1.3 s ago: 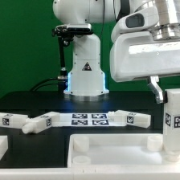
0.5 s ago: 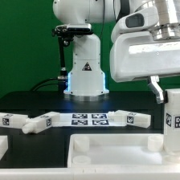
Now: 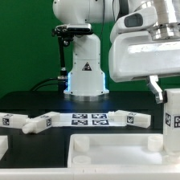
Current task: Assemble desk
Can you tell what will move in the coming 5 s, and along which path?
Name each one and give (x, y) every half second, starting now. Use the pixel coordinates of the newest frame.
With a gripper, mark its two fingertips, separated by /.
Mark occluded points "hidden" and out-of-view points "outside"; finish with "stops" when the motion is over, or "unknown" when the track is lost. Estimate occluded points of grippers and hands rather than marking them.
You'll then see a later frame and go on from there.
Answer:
white desk leg: (174, 123) (174, 126) (173, 129) (172, 132) stops
gripper: (167, 101)/outside (164, 96)/(178, 94) (165, 102)/outside (165, 111)/outside (164, 111)/outside (160, 116)/outside (163, 115)/outside (165, 115)/outside (168, 114)/outside (164, 109)/outside (166, 112)/outside

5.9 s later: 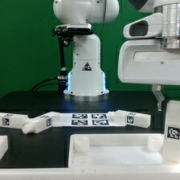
gripper: (168, 110)/outside (166, 110)/(178, 112) (158, 112)/outside (158, 116)/outside (167, 116)/outside (168, 115)/outside (169, 114)/outside (173, 114)/(178, 117) (158, 114)/outside (164, 113)/outside (168, 114)/outside

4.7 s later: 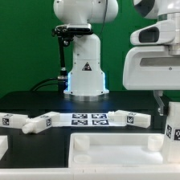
white desk leg: (176, 134) (174, 135) (175, 134) (174, 135) (173, 134) stops
gripper: (169, 114)/outside (170, 114)/outside (178, 114)/outside outside outside outside outside (170, 91)/outside (146, 99)/(173, 101) (143, 101)/(173, 101) (150, 108)/(176, 107)

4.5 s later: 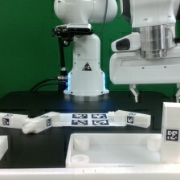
white desk leg: (131, 119) (131, 119) (131, 119) (131, 119) (131, 119) (131, 119) (131, 119) (130, 117) (129, 107) (121, 90) (121, 87)
gripper: (143, 101)/(173, 101) (150, 108)/(176, 107) (148, 114)/(167, 110) (142, 116)/(160, 110) (139, 114)/(157, 110) (139, 115)/(157, 111) (135, 124)/(151, 117) (138, 123)/(145, 120) (133, 106)/(142, 104) (120, 89)/(131, 87) (117, 80)/(129, 76)

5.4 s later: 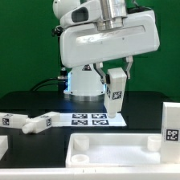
white desk leg: (172, 134) (172, 134) (172, 134) (172, 134) (172, 134) (170, 134) (161, 134) (153, 134) (149, 134) (150, 133) (152, 132)
white desk leg: (115, 92) (107, 94) (98, 96) (94, 102) (83, 116) (78, 123) (72, 126) (67, 127) (63, 128) (65, 128) (67, 128)
white desk top: (124, 152) (124, 152) (124, 152) (124, 152) (124, 152) (123, 152) (115, 151) (108, 151) (104, 151) (104, 151) (105, 151)
gripper: (109, 83)/(122, 80) (94, 77)/(108, 76) (92, 84)/(107, 82) (87, 82)/(103, 80) (73, 99)/(89, 97) (72, 106)/(88, 104) (66, 109)/(82, 108) (56, 110)/(72, 110) (45, 110)/(81, 110) (56, 113)/(94, 109) (55, 116)/(91, 110)

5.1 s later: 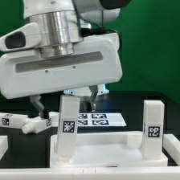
white desk leg: (153, 132) (155, 131) (163, 132) (172, 133) (173, 134) stops
white desk leg: (68, 127) (62, 127) (70, 128) (79, 129) (84, 129) (85, 129) (83, 129) (81, 130) (83, 130) stops
white desk top: (105, 150) (107, 150) (115, 151) (124, 152) (125, 152) stops
gripper: (49, 117)/(86, 111) (51, 117)/(73, 113) (64, 118)/(78, 118) (79, 117)/(84, 120) (72, 111)/(101, 113) (67, 114)/(104, 109) (69, 115)/(92, 113) (72, 116)/(84, 118) (75, 115)/(80, 118) (71, 113)/(102, 115) (61, 115)/(98, 112)

